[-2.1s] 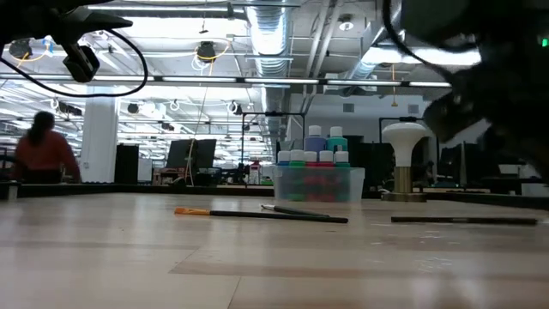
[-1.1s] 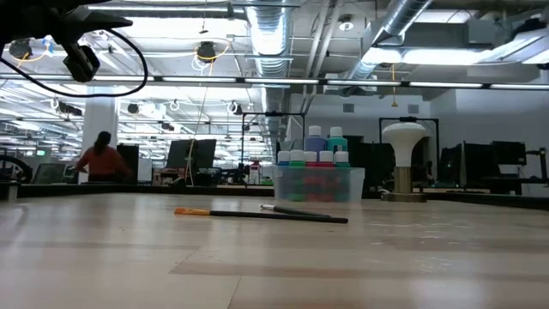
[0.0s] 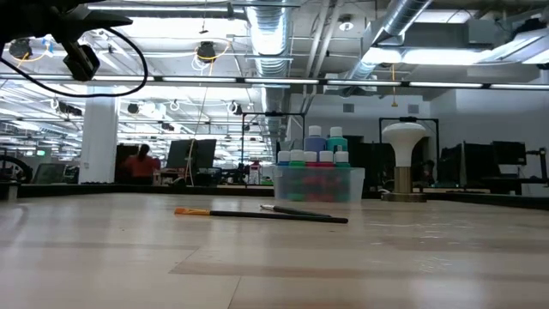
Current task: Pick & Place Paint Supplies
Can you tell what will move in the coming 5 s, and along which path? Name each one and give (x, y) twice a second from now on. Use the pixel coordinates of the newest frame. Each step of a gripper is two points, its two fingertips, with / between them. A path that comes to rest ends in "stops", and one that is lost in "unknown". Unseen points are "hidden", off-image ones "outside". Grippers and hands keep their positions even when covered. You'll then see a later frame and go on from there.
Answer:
green paintbrush with silver ferrule: (296, 211) (296, 211) (296, 211) (296, 211) (296, 211) (296, 211) (296, 211) (304, 202) (317, 188) hidden hidden
robot's right gripper: outside outside outside (286, 130)/(300, 144) (262, 161)/(275, 166) (258, 185)/(271, 186) (257, 185)/(271, 186) (264, 220)/(277, 218) (289, 218)/(289, 218) (296, 92)/(296, 92) outside

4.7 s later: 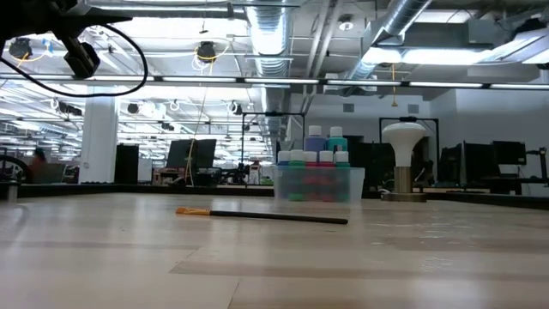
black paintbrush with orange bristles: (262, 215) (262, 215) (262, 215) (262, 215) (262, 215) (262, 215) (262, 215) (262, 215) (262, 215) (274, 204) (289, 130)
robot's right gripper: (322, 7)/(322, 7) outside outside outside outside outside outside (143, 122)/(169, 131) (169, 203)/(191, 204) (203, 242)/(209, 240) (214, 148)/(214, 148)

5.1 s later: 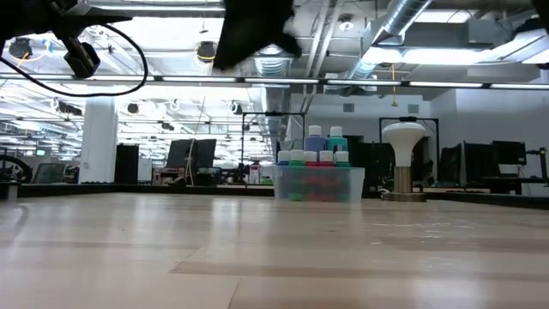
robot's right gripper: (215, 91)/(215, 91) outside outside outside outside outside outside outside outside outside outside

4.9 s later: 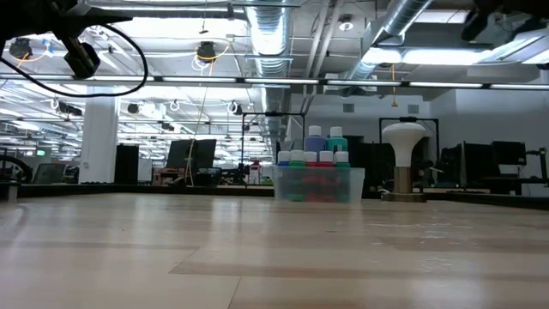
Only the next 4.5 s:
robot's right gripper: outside (447, 5)/(447, 5) (433, 48)/(433, 48) (429, 63)/(429, 63) (429, 69)/(429, 69) stops

